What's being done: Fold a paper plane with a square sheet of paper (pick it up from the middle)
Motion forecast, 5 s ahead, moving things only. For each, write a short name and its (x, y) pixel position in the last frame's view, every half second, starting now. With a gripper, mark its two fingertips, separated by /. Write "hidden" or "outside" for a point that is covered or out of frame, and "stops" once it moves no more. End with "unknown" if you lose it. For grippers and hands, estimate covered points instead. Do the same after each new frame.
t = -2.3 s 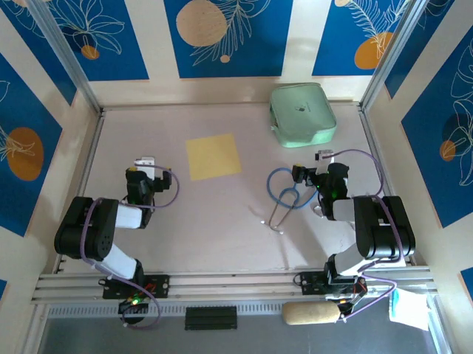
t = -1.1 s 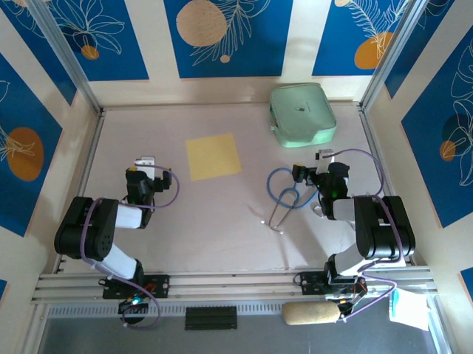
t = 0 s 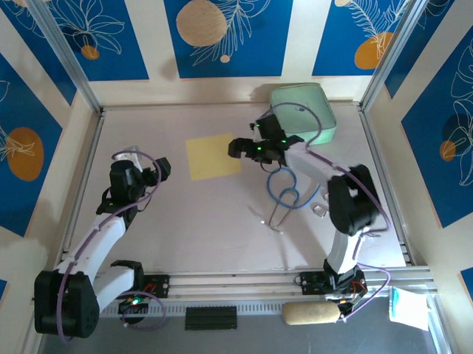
yellow square paper sheet: (214, 156) (219, 170) (225, 185) (229, 196) (230, 199) (227, 201) (223, 204) (218, 207) stops
robot's left gripper: (140, 168)/(163, 160) (148, 172)/(169, 165) (150, 177)/(171, 169) (161, 180)/(181, 169) (205, 191)/(230, 186) (216, 200)/(241, 198) (207, 203)/(231, 209) (209, 197)/(235, 200) (207, 204)/(231, 208) (209, 205)/(231, 209) (211, 206)/(231, 209)
robot's right gripper: (234, 151)/(255, 155) (212, 154)/(233, 157) (217, 167)/(238, 170) (231, 186)/(252, 194) (262, 159)/(284, 168) (274, 156)/(295, 166) stops

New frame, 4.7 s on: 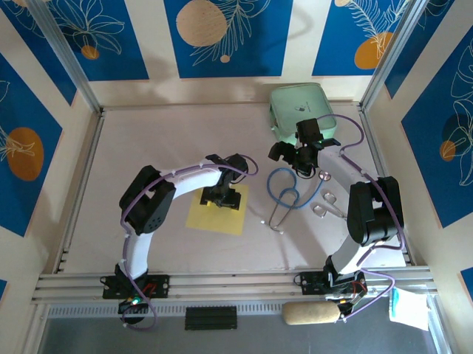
yellow square paper sheet: (218, 207) (219, 207) (222, 201) (225, 195) (227, 191) (226, 195) stops
robot's left gripper: (210, 205)/(231, 209) (211, 206)/(231, 209) (212, 205)/(225, 206) (225, 183)/(231, 181) (220, 192)/(226, 189) (216, 196)/(222, 194) stops
robot's right gripper: (274, 158)/(296, 168) (274, 158)/(296, 168) (274, 157)/(296, 168) (269, 155)/(288, 167) (249, 169)/(261, 177) (240, 182)/(247, 185) (242, 183)/(248, 186) (241, 184)/(246, 186) (237, 186)/(241, 188) (232, 189)/(234, 190) (233, 194)/(235, 194)

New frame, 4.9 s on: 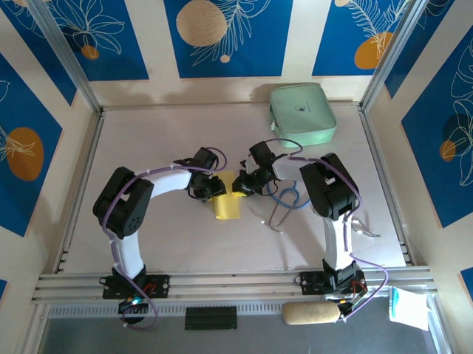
robot's left gripper: (215, 200)/(223, 197) (205, 192)/(216, 189) (223, 184)/(228, 182) (223, 194)/(226, 193) (218, 198)/(220, 198) (211, 193)/(213, 192) (220, 204)/(222, 204) (209, 211)/(210, 211) (222, 208)/(222, 208) (213, 222)/(214, 222) (221, 189)/(222, 189)

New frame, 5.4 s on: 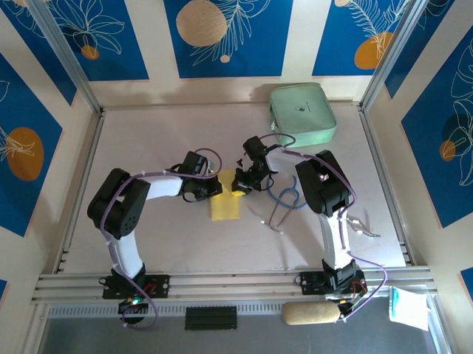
robot's left gripper: (220, 192)/(221, 192) (202, 191)/(202, 191) (220, 185)/(220, 185) (214, 188)/(215, 188) (212, 182)/(212, 181) (214, 182)/(214, 182) (197, 175)/(198, 175) (214, 180)/(214, 179) (191, 174)/(191, 173) (211, 176)/(211, 176) (212, 184)/(212, 184)
robot's right gripper: (236, 194)/(236, 195) (236, 194)/(236, 194) (236, 194)/(236, 194) (236, 194)/(236, 194) (237, 193)/(237, 193) (237, 193)/(238, 193) (237, 193)/(238, 193) (238, 193)/(238, 193) (238, 190)/(238, 190) (234, 187)/(234, 187) (222, 174)/(222, 174)

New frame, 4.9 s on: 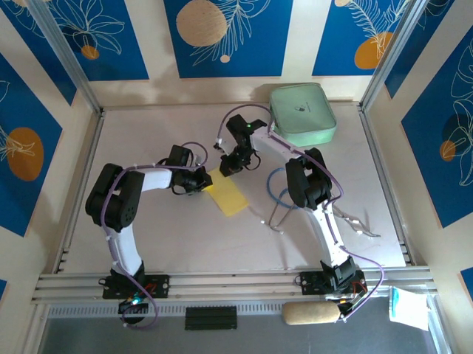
robot's left gripper: (212, 185)/(212, 185) (212, 183)/(212, 183) (213, 182)/(213, 182) (213, 182)/(213, 182) (213, 182)/(213, 182) (213, 181)/(215, 180) (203, 175)/(211, 168) (210, 181)/(217, 175) (217, 175)/(222, 171) (221, 168)/(228, 165) (227, 183)/(232, 180)
robot's right gripper: (225, 177)/(225, 177) (223, 187)/(223, 187) (217, 191)/(217, 192) (220, 197)/(220, 197) (231, 210)/(232, 210) (234, 203)/(235, 203) (233, 182)/(239, 183) (237, 192)/(245, 194) (237, 193)/(244, 197) (248, 187)/(256, 192) (249, 187)/(258, 192)

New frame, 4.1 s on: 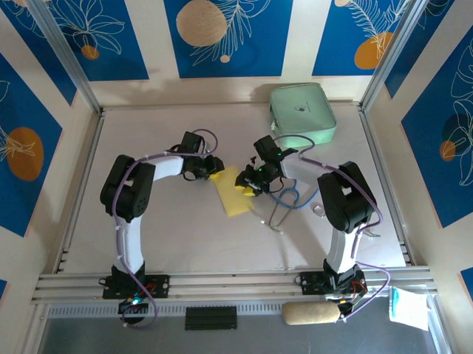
robot's left gripper: (218, 174)/(224, 171) (220, 168)/(228, 164) (226, 184)/(231, 181) (223, 181)/(227, 180) (220, 176)/(223, 175) (220, 182)/(222, 181) stops
robot's right gripper: (238, 188)/(245, 192) (249, 187)/(258, 192) (249, 187)/(258, 192) (249, 187)/(258, 192) (247, 187)/(256, 192) (245, 190)/(253, 195) (242, 195)/(250, 199) (241, 200)/(249, 204) stops

